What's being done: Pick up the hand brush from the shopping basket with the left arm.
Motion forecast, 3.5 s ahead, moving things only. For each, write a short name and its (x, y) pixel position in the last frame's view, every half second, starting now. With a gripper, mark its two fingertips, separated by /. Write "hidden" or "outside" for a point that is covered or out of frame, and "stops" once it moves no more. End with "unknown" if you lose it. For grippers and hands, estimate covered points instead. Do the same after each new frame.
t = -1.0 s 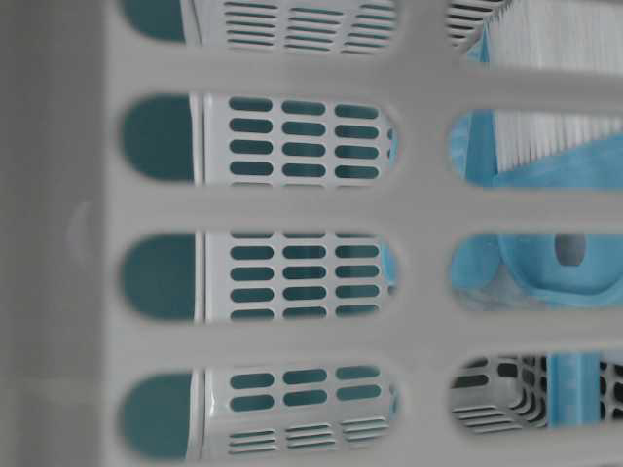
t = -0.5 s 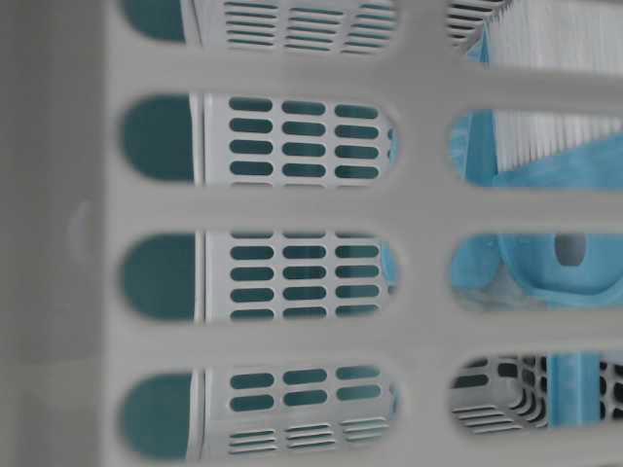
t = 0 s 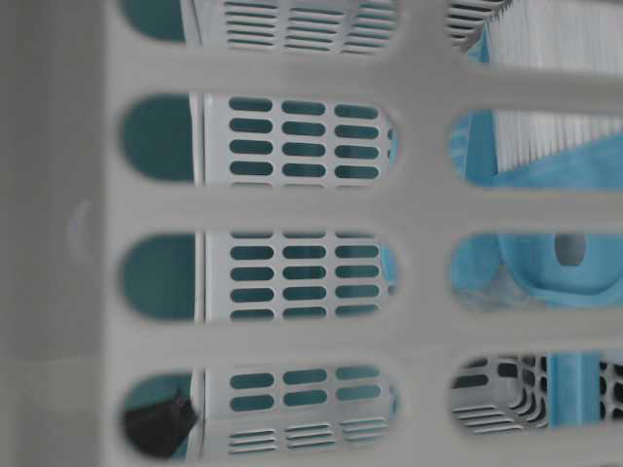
black gripper: (197, 416)/(181, 394) (290, 395)/(286, 370) (526, 414)/(511, 386) (621, 414)/(607, 382) (621, 400)/(618, 369) (621, 398)/(617, 369) (518, 399)/(512, 374) (250, 415)/(244, 391)

